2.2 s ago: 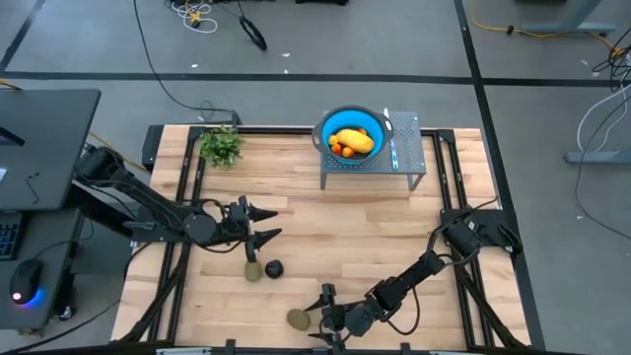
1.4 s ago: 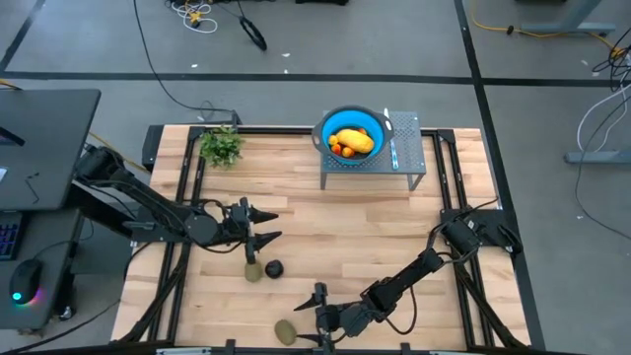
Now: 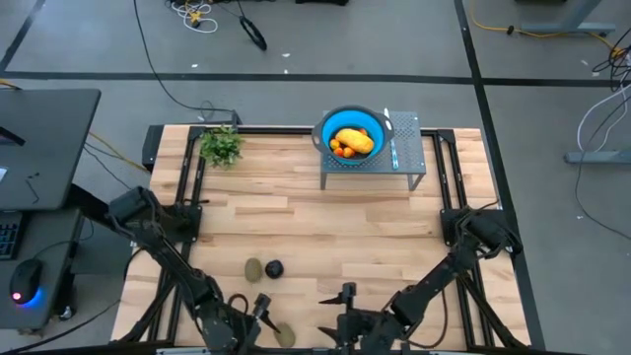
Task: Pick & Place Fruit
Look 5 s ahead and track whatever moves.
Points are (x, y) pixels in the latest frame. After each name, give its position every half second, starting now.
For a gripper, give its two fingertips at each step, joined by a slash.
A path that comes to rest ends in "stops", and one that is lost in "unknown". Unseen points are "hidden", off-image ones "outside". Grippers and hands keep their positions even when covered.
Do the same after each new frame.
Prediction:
brown-green kiwi: (284, 335) (284, 335) (283, 336) (283, 337) (282, 337) (283, 335) (293, 340) (294, 322) (292, 332) (289, 338) (292, 344)
robot's left gripper: (279, 332)/(269, 352) (287, 332)/(276, 353) (290, 331)/outside (293, 332)/outside (294, 328)/(283, 350) (293, 328)/(285, 346) (305, 334)/(297, 353) (334, 264)/(332, 280) (308, 297)/(302, 314) (294, 324)/(288, 352) (296, 328)/outside
robot's right gripper: (317, 328)/(318, 302) (323, 324)/(326, 300) (324, 323)/(327, 298) (324, 323)/(327, 299) (324, 323)/(327, 299) (324, 323)/(327, 299) (341, 329)/(344, 303) (360, 337)/(362, 310) (366, 326)/(368, 301) stops

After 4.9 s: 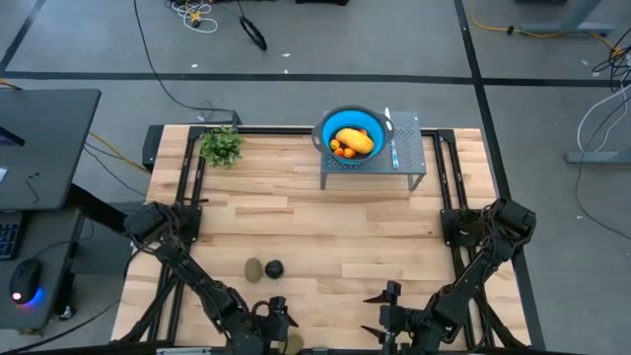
brown-green kiwi: (292, 344) (291, 345) (293, 342) (295, 340) (299, 341) (301, 340) (303, 340) (305, 339) (314, 313) (336, 242) (342, 206)
robot's left gripper: (297, 328)/outside (294, 334)/outside (291, 326)/(288, 352) (293, 330)/(290, 348) (297, 329)/(294, 351) (300, 324)/(298, 346) (301, 325)/(300, 343) (303, 329)/(301, 347) (313, 304)/(312, 322) (332, 233)/(336, 251) (334, 142)/(342, 157)

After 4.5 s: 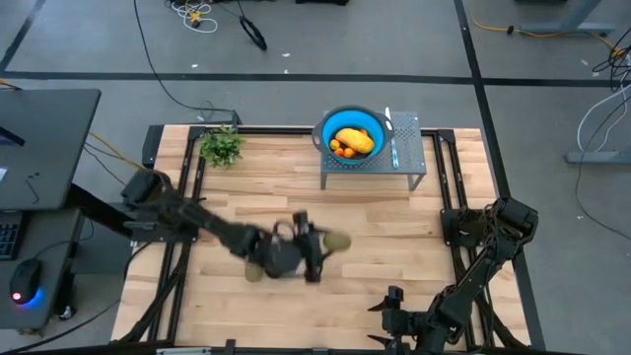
brown-green kiwi: (336, 242) (342, 206) (348, 171) (354, 151) stops
robot's left gripper: (332, 233)/(336, 251) (334, 142)/(342, 157) (325, 121)/(335, 134) (326, 121)/(337, 137) (304, 201)/(306, 221) (268, 258)/(272, 281) (258, 281)/(262, 304) (256, 281)/(260, 304) (256, 276)/(260, 299) (250, 265)/(259, 287) (245, 258)/(257, 280)
robot's right gripper: (368, 336)/(369, 311) (368, 336)/(369, 311) (367, 334)/(368, 309) (367, 334)/(367, 309) (365, 332)/(367, 306) (359, 324)/(360, 299) (339, 309)/(341, 285) (334, 311)/(336, 286) stops

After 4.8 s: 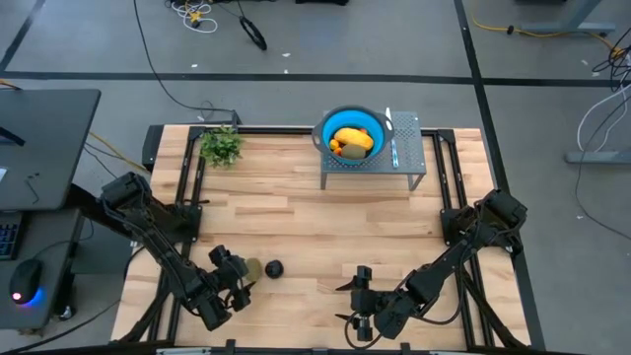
brown-green kiwi: (253, 270) (253, 267) (252, 264) (251, 261) (251, 260) (251, 259) (284, 222) (315, 184) (329, 152) (341, 135) (342, 135)
robot's left gripper: (245, 260)/(256, 282) (247, 256)/(260, 277) (244, 249)/(258, 268) (245, 248)/(259, 266) (247, 250)/(257, 264) (249, 254)/(257, 269) (279, 209)/(289, 226) (313, 175)/(322, 191) (324, 143)/(334, 159) (338, 120)/(348, 136) (341, 120)/(353, 140)

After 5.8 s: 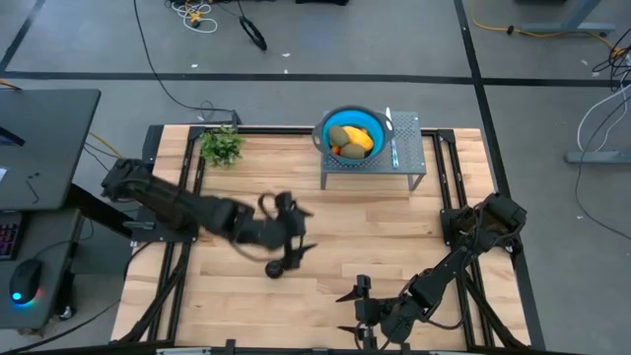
dark plum: (274, 269) (274, 269) (274, 269) (274, 269) (274, 269) (274, 269) (274, 269) (274, 268) (280, 266) (288, 263) (296, 260)
robot's left gripper: (315, 212)/(319, 239) (277, 272)/(279, 300) (265, 285)/(265, 312) (264, 293)/(262, 319) (269, 290)/(271, 316) (275, 270)/(278, 296) (279, 255)/(285, 282) (274, 252)/(281, 277) (273, 253)/(279, 274) (273, 255)/(278, 271) (290, 254)/(295, 271)
robot's right gripper: (338, 327)/(337, 302) (335, 328)/(333, 302) (325, 312)/(326, 287) (323, 308)/(324, 284) (323, 308)/(324, 284) (323, 308)/(324, 284) (323, 309)/(324, 284) (324, 310)/(324, 286) (324, 310)/(324, 286) (324, 311)/(325, 286) (332, 323)/(330, 297)

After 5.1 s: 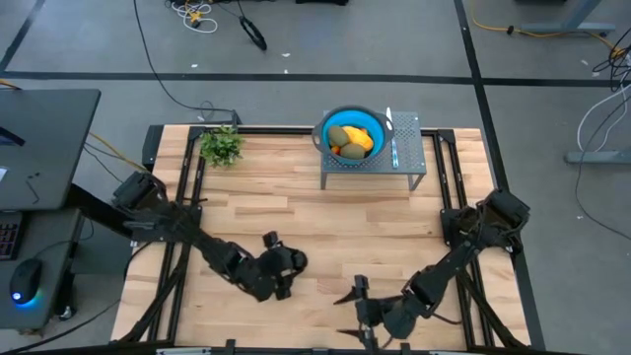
dark plum: (298, 259) (334, 195) (348, 126) (349, 109) (351, 113) (354, 119) stops
robot's left gripper: (297, 252)/(302, 269) (341, 191)/(347, 210) (343, 108)/(351, 124) (349, 101)/(356, 117) (346, 104)/(354, 122) (345, 118)/(353, 139) (327, 167)/(329, 184) (291, 207)/(291, 216) (267, 227)/(267, 228) (251, 233)/(251, 233) (248, 228)/(248, 228)
robot's right gripper: (336, 330)/(333, 304) (349, 340)/(345, 314) (341, 319)/(341, 294) (331, 299)/(334, 275) (329, 297)/(333, 273) (330, 296)/(334, 273) (338, 285)/(344, 266) (352, 267)/(354, 262) (377, 239)/(377, 238) (396, 238)/(397, 237) (402, 245)/(402, 244)

